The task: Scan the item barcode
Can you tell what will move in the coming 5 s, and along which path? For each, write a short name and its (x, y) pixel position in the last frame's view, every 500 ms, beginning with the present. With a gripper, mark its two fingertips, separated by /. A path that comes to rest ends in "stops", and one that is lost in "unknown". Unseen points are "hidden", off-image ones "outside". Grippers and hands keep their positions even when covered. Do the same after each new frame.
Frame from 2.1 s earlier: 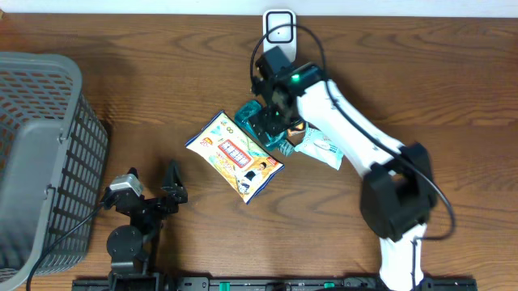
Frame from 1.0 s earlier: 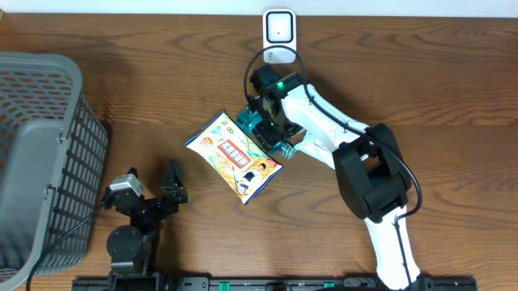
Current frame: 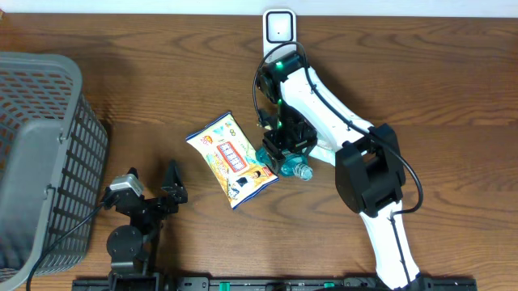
teal mouthwash bottle: (282, 162) (280, 161) (291, 165) (307, 194) (302, 188) (297, 184) stops
robot's right gripper: (278, 170)/(299, 161) (273, 169)/(295, 162) (277, 158)/(301, 151) (297, 191)/(321, 185) (290, 173)/(316, 174) (283, 165)/(322, 166) (290, 125)/(335, 125) (335, 140)/(388, 152) (325, 162)/(376, 153) (311, 162)/(341, 141) (310, 186)/(310, 186)

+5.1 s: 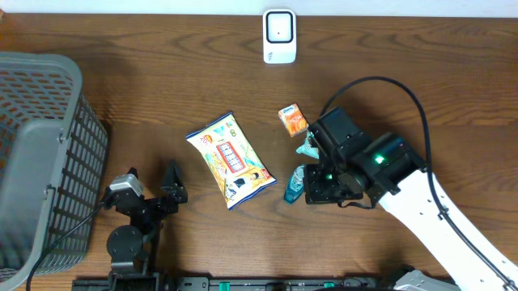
teal mouthwash bottle: (297, 184) (293, 182) (289, 181) (281, 177) (270, 173) (265, 173) (265, 173) (265, 171) (277, 169) (285, 166) (274, 179)
robot's right gripper: (310, 192)/(310, 192) (300, 198)/(300, 198) (294, 194)/(294, 194) (297, 213)/(297, 213) (302, 205)/(308, 205) (259, 196)/(295, 177) (272, 198)/(299, 176) (275, 197)/(296, 171) (283, 180)/(293, 161) (294, 172)/(297, 166) (273, 191)/(278, 185)

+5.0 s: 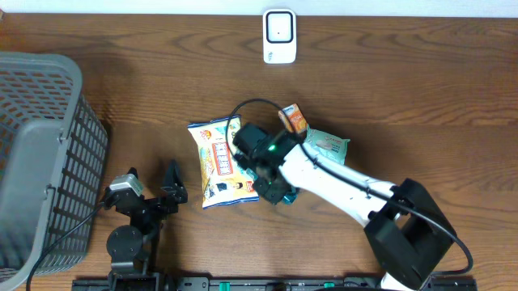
teal mouthwash bottle: (274, 179) (275, 176) (280, 179) (285, 183) (292, 152) (300, 121) (294, 96) (265, 88) (207, 121) (213, 146) (251, 186)
robot's right gripper: (273, 191)/(278, 185) (277, 189)/(283, 183) (283, 201)/(294, 192) (291, 197)/(297, 193) (332, 163)/(340, 160) (323, 125)/(327, 120) (314, 99)/(317, 93) (285, 99)/(290, 92) (223, 146)/(223, 135) (249, 150)/(246, 134) (280, 184)/(274, 175)

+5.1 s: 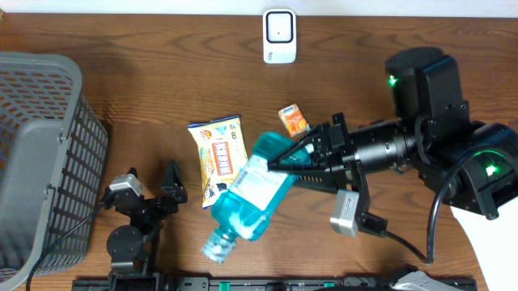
teal mouthwash bottle: (257, 192) (251, 140) (264, 122) (285, 132) (291, 139) (292, 141) (293, 141) (294, 141) (292, 142) (278, 142) (261, 135)
small orange tissue pack: (293, 120) (293, 120) (295, 119) (299, 118) (305, 116) (303, 115) (303, 114) (303, 114) (302, 113) stops
mint green wipes packet: (324, 148) (324, 148) (326, 147) (331, 146) (335, 143) stops
robot's right gripper: (276, 176)/(271, 168) (266, 126)/(261, 118) (287, 136)/(281, 126) (280, 118)/(278, 107) (272, 124)/(273, 122) (257, 135)/(286, 111) (260, 133)/(290, 113) (268, 126)/(297, 110) (273, 125)/(291, 115) (254, 132)/(273, 124) (243, 107)/(262, 99)

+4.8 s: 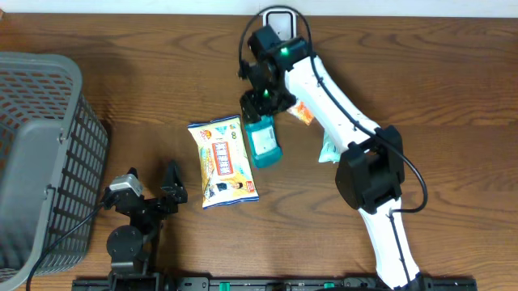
robot's right gripper: (247, 120)/(265, 112) (256, 99)/(259, 97) (246, 114)/(262, 108) (262, 146)/(296, 130) (259, 133)/(292, 114) (251, 151)/(279, 128) (261, 148)/(278, 131) (271, 144)/(279, 136) (259, 153)/(267, 147) (258, 165)/(286, 144) (259, 166)/(287, 145)

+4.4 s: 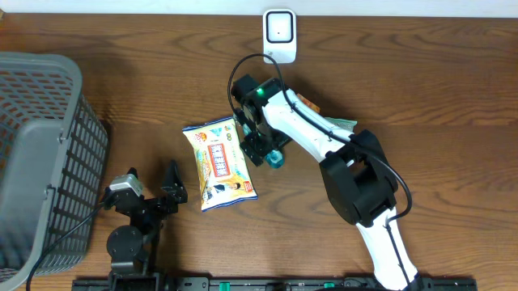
teal mouthwash bottle: (261, 141) (262, 142) (263, 143) (263, 143) (263, 143) (263, 143) (263, 143) (264, 142) (265, 141) (268, 142) (271, 143)
robot's right gripper: (257, 163)/(282, 144) (258, 168)/(286, 146) (257, 151)/(290, 130) (263, 162)/(298, 142) (277, 157)/(318, 135) (255, 167)/(288, 148) (255, 159)/(281, 144) (266, 163)/(278, 157) (269, 157)/(279, 153) (272, 141)/(284, 137) (275, 157)/(286, 152)

